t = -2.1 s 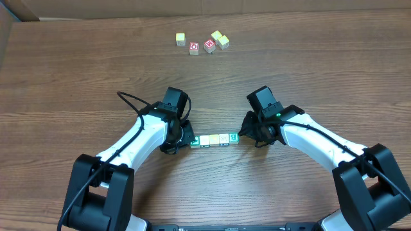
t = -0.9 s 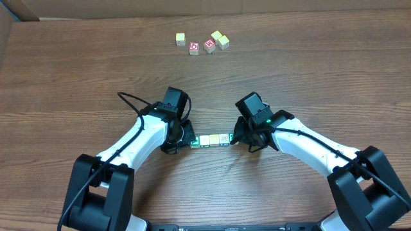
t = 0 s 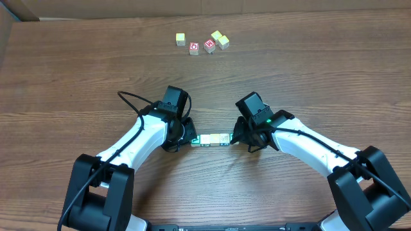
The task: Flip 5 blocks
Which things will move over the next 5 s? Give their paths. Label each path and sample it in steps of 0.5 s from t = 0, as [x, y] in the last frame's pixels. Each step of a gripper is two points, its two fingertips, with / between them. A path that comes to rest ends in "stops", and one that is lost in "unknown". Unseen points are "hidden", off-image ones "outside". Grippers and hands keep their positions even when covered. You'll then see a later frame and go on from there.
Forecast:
green V block: [196, 141] [195, 137] [195, 132] [194, 130] [191, 127] stops
white block: [205, 141] [205, 137] [204, 134] [202, 133] [197, 132] [194, 131] stops
yellow block: [215, 140] [215, 138] [214, 136] [211, 136] [205, 137] [199, 138] [196, 141] stops
white block: [225, 139] [225, 139] [223, 138] [219, 140] [212, 142] [205, 146] [201, 149] [199, 151] [201, 151] [201, 151] hidden
green B block: [234, 139] [234, 139] [233, 140] [228, 144] [220, 148] [211, 153] [205, 158] [204, 160] [205, 159] [205, 159] hidden
robot's left gripper: [187, 139]/[187, 139] [187, 135]/[187, 135] [187, 129]/[187, 129] [186, 125]/[186, 125] [183, 121]/[183, 121] [183, 119]/[183, 119] [184, 118]/[184, 118] [185, 117]/[185, 117] stops
robot's right gripper: [241, 135]/[241, 135] [241, 136]/[241, 136] [240, 137]/[240, 137] [236, 142]/[236, 142] [227, 151]/[228, 152] [216, 156]/[219, 161] [210, 163]/[213, 168] [210, 163]/[213, 170] [212, 165]/[215, 170] [215, 169]/[215, 169] [207, 168]/[207, 168]

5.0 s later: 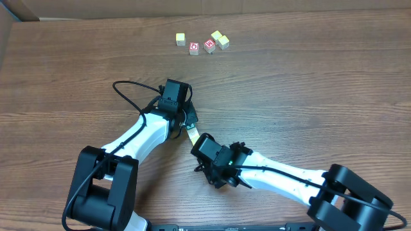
robot's left gripper: [186, 115]/[186, 115] [187, 115]/[187, 115] [187, 113]/[187, 113] [180, 99]/[180, 99] [184, 111]/[184, 111] [187, 111]/[187, 111] [187, 111]/[187, 111] [187, 110]/[187, 110] [188, 110]/[188, 110] [192, 112]/[192, 112] [188, 115]/[188, 115]
robot's right gripper: [207, 168]/[207, 168] [204, 168]/[204, 168] [195, 167]/[195, 167] [216, 154]/[216, 154] [208, 165]/[208, 165] [204, 167]/[204, 167] [206, 170]/[206, 170] [203, 169]/[203, 169] stops

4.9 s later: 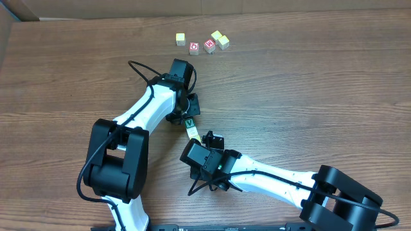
robot's left gripper: [189, 114]/[189, 114] [190, 116]/[191, 116] [192, 114]/[192, 114] [193, 109]/[193, 109] [175, 100]/[176, 100] [170, 127]/[170, 127] [174, 130]/[174, 130] [182, 132]/[182, 132] [183, 132]/[183, 132] [183, 133]/[183, 133] [173, 110]/[173, 110]
robot's right gripper: [202, 168]/[202, 168] [203, 168]/[203, 168] [200, 167]/[200, 167] [201, 170]/[201, 170] [211, 143]/[211, 143] [219, 130]/[219, 130] [219, 129]/[219, 129] [225, 124]/[225, 124] [226, 124]/[226, 124] [226, 124]/[226, 124] [240, 115]/[243, 115]

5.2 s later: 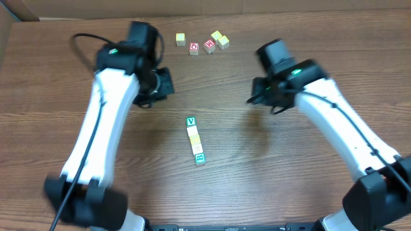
robot's left gripper: [162, 95]/[163, 95] [120, 100]/[155, 84] stops
robot's right gripper: [255, 96]/[272, 98] [290, 83]/[322, 92] [291, 83]/[323, 92] [291, 83]/[323, 92] [308, 70]/[345, 80] [352, 89]/[396, 101] [369, 118]/outside [338, 134]/[389, 121] [310, 130]/[351, 119] [294, 132]/[329, 123] [291, 135]/[325, 127]

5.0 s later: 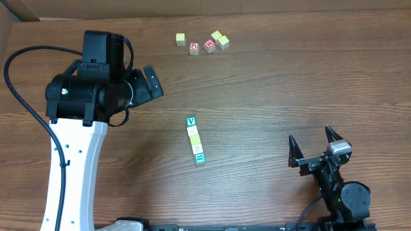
robot's left gripper: [119, 100]/[155, 84] [119, 100]/[155, 84] [119, 100]/[155, 84] [119, 100]/[155, 84] [107, 105]/[145, 88] [97, 125]/[136, 109] [111, 153]/[146, 139] [97, 106]/[130, 103] [98, 125]/[130, 128] [114, 128]/[143, 127] [123, 138]/[152, 134]

